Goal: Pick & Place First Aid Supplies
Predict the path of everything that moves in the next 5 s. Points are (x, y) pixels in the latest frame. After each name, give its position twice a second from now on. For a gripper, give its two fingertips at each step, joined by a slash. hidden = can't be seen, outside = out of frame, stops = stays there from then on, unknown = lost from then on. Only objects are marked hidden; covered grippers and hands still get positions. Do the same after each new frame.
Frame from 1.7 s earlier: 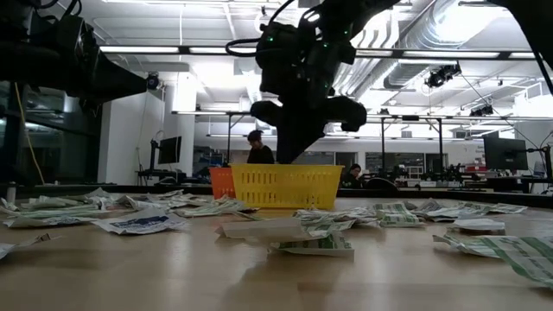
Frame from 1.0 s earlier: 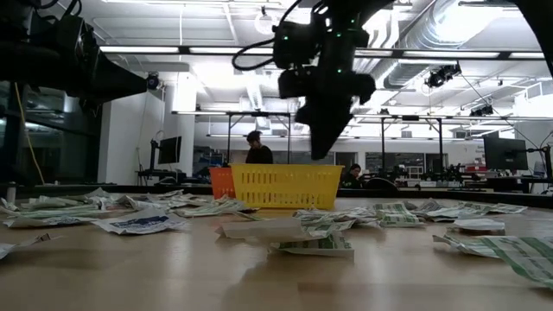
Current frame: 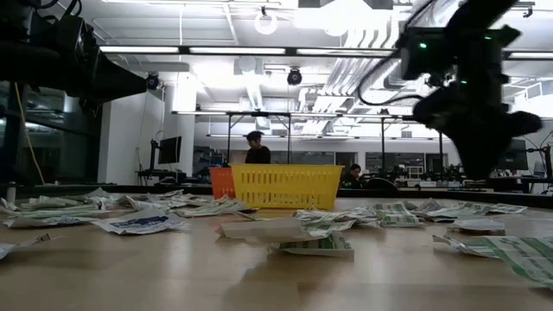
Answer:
white and green bandage packet: (504, 208) (504, 208) (496, 207) (490, 205) (458, 189) (404, 164) (351, 140) (296, 143) (260, 153) (257, 162) hidden
robot's right gripper: (472, 179)/(482, 180) (515, 200)/(529, 200) (512, 211)/(525, 210) (513, 216)/(519, 216) (502, 210)/(502, 210) (441, 170)/(441, 170) (359, 136)/(359, 136) (300, 142)/(300, 142) (265, 150)/(265, 150) (262, 160)/(261, 160) (277, 155)/(276, 154)

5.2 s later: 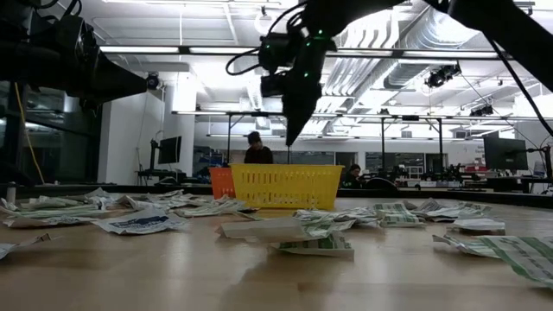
small white wipe packet: (429, 207) (429, 207) (429, 207) (429, 207) (429, 207) (429, 207) (429, 207) (429, 208) (430, 210) (427, 187) (412, 150)
white and green bandage packet: (389, 210) (389, 210) (389, 210) (389, 210) (389, 210) (389, 210) (389, 210) (389, 210) (389, 210) (383, 210) (372, 211)
green-striped bandage packet: (463, 210) (463, 210) (463, 210) (463, 210) (463, 210) (463, 210) (463, 210) (463, 210) (462, 209) (453, 201) (447, 194)
robot's right gripper: (288, 144)/(288, 145) (317, 120)/(319, 123) (334, 93)/(336, 97) (330, 99)/(331, 105) (420, 142)/(422, 146) (440, 182)/(443, 186) (430, 188)/(437, 197) (426, 198)/(432, 204) (433, 211)/(437, 214) (434, 207)/(434, 207) (412, 137)/(412, 137)

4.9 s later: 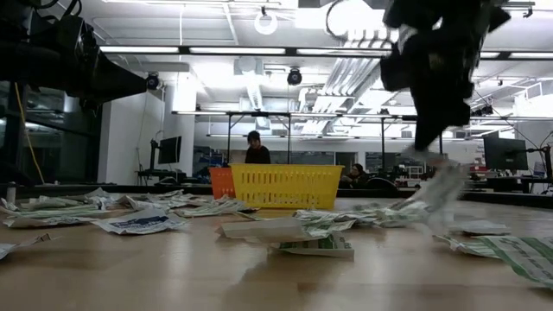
small white wipe packet: (423, 156) (371, 126) (326, 151) hidden hidden hidden hidden hidden hidden hidden hidden
small white wipe packet: (402, 206) (402, 206) (402, 206) (402, 206) (402, 206) (402, 206) (402, 206) (401, 206) (395, 199) (375, 163) (326, 139)
white and green bandage packet: (375, 211) (361, 212) stops
green-striped bandage packet: (441, 190) (473, 212) stops
robot's right gripper: (418, 150)/(418, 150) (364, 118)/(364, 118) (317, 141)/(317, 141) (313, 151)/(317, 154) (357, 145)/(357, 149) (400, 177)/(385, 175) (414, 203)/(396, 199) (402, 210)/(388, 204) (397, 205)/(397, 205) (379, 153)/(379, 153) (327, 139)/(327, 139)

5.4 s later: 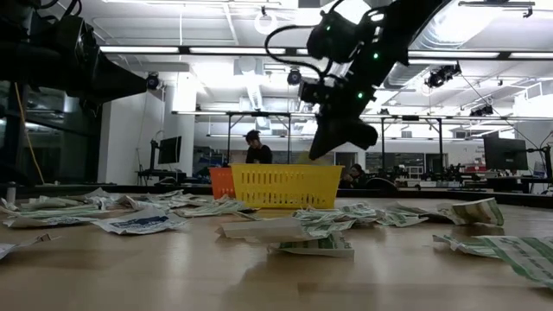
white and green bandage packet: (361, 212) (361, 212) (361, 212) (361, 212) (361, 212) (361, 212) (361, 211) (357, 206) (354, 201) (321, 151) (288, 100)
green-striped bandage packet: (473, 212) (473, 212) (473, 212) (473, 212) (473, 212) (473, 212) (474, 213) (475, 217) (477, 222) (479, 221) (482, 220)
robot's right gripper: (310, 158)/(310, 158) (306, 172)/(305, 168) (332, 153)/(333, 149) (366, 159)/(374, 163) (356, 179)/(370, 190) (351, 189)/(370, 205) (348, 197)/(364, 211) (357, 205)/(361, 208) (370, 192)/(370, 192) (368, 118)/(368, 118) (308, 78)/(308, 78)

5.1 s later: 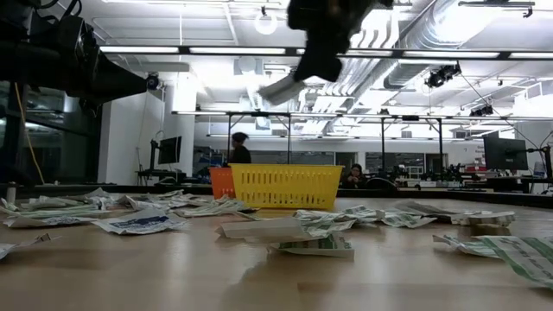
white and green bandage packet: (282, 90) (253, 127) (249, 160) hidden hidden hidden hidden hidden hidden hidden hidden
robot's right gripper: (295, 78)/(295, 78) (265, 114)/(265, 114) (259, 147)/(259, 147) (254, 153)/(255, 154) (269, 139)/(275, 142) (336, 134)/(343, 140) (445, 176)/(454, 182) (479, 190)/(489, 198) (483, 205)/(499, 220) (484, 216)/(493, 224) (479, 214)/(486, 222)

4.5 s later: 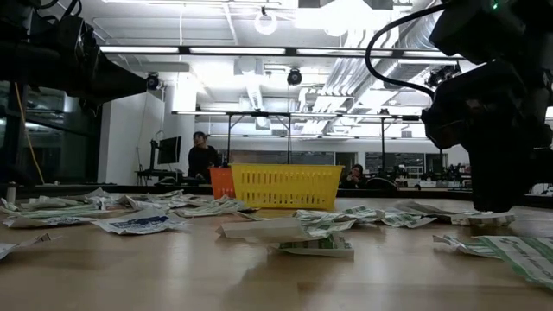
green-striped bandage packet: (482, 219) (482, 214) (481, 209) (475, 197) (465, 182) (463, 204) (466, 215) stops
robot's right gripper: (484, 216)/(493, 224) (479, 214)/(486, 222) (480, 219)/(480, 219) (462, 161)/(462, 161) (458, 134)/(458, 134) (473, 195)/(473, 195) (487, 216)/(487, 217) (493, 215)/(495, 219) (495, 215)/(497, 220) (481, 212)/(486, 221) (472, 211)/(476, 218)

